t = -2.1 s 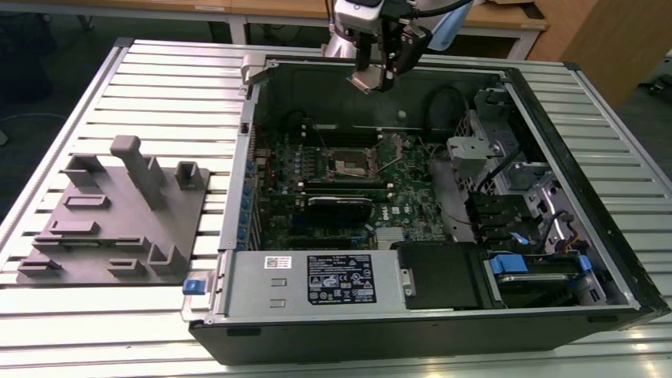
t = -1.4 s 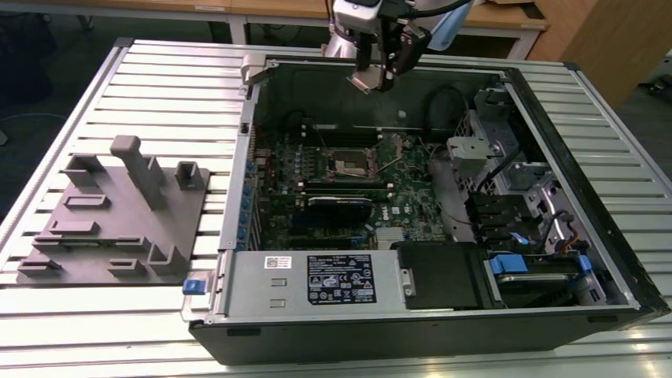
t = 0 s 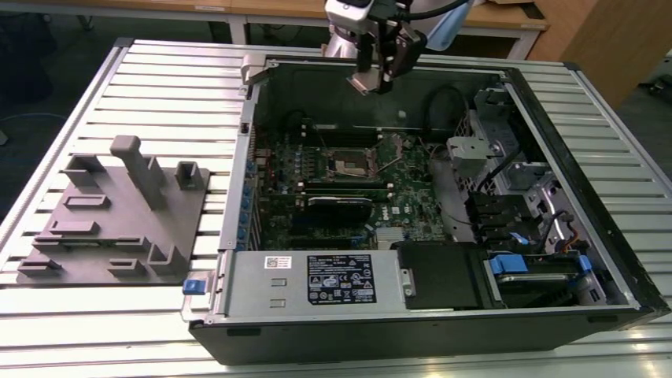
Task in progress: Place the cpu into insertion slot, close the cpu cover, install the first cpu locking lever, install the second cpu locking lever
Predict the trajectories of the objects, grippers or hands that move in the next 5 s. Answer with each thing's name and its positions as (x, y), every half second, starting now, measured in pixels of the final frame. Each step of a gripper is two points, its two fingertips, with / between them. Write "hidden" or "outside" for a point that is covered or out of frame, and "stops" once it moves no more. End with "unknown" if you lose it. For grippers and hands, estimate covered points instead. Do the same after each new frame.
square silver CPU: (365, 80) (365, 81) (365, 81) (364, 82) (364, 82) (364, 82) (364, 83) (364, 85) (364, 88) (364, 91) (363, 94)
gripper: (380, 102)/(363, 84) (379, 103)/(362, 85) (378, 104)/(363, 85) (378, 105)/(364, 86) (378, 105)/(364, 86) (378, 105)/(364, 86) (378, 105)/(364, 86) (377, 108)/(365, 89) (375, 112)/(366, 92) (374, 116)/(367, 96) (373, 119)/(368, 99)

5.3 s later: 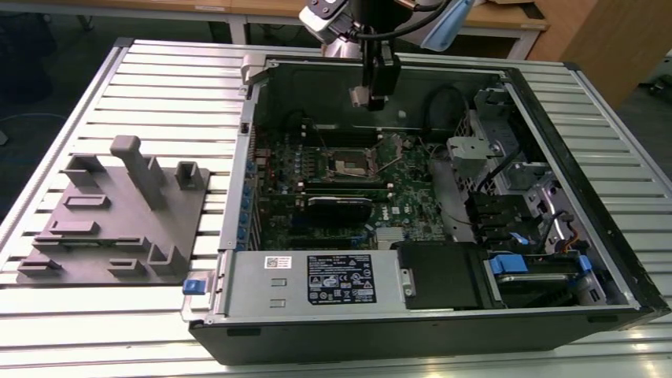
square silver CPU: (363, 96) (363, 96) (363, 98) (363, 99) (363, 102) (362, 104) (361, 107) (361, 109) (361, 111) stops
gripper: (373, 119)/(368, 99) (372, 120)/(368, 100) (372, 121)/(367, 101) (372, 123)/(367, 103) (371, 126)/(367, 106) (371, 128)/(366, 108) (370, 130)/(366, 110) (370, 133)/(366, 113) stops

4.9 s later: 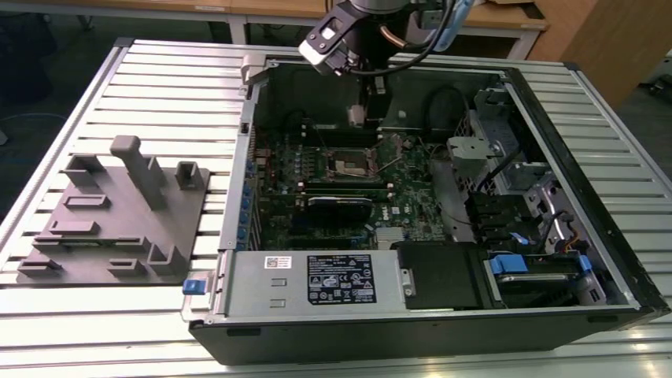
square silver CPU: (360, 114) (360, 116) (359, 118) (359, 120) (359, 120) (359, 120) (359, 121) (357, 124) (356, 128) (354, 133) (353, 137)
gripper: (368, 137)/(364, 117) (368, 140)/(364, 120) (367, 141)/(365, 121) (367, 141)/(365, 121) (367, 141)/(365, 121) (367, 141)/(365, 121) (366, 142)/(364, 122) (366, 145)/(362, 125) (364, 149)/(360, 129) (362, 154)/(358, 134) (359, 159)/(357, 139)

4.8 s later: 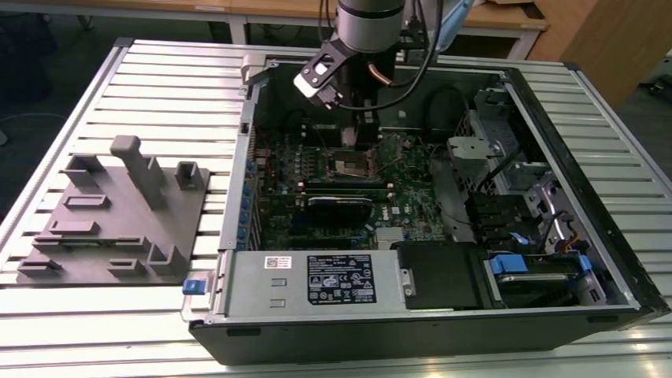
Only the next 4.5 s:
square silver CPU: (353, 136) (353, 137) (352, 138) (352, 139) (352, 140) (351, 143) (351, 147) (350, 151) stops
gripper: (360, 158)/(357, 138) (359, 159)/(356, 139) (359, 159)/(356, 139) (359, 159)/(356, 139) (359, 162)/(356, 142) (358, 165)/(355, 145) (357, 168)/(355, 149) stops

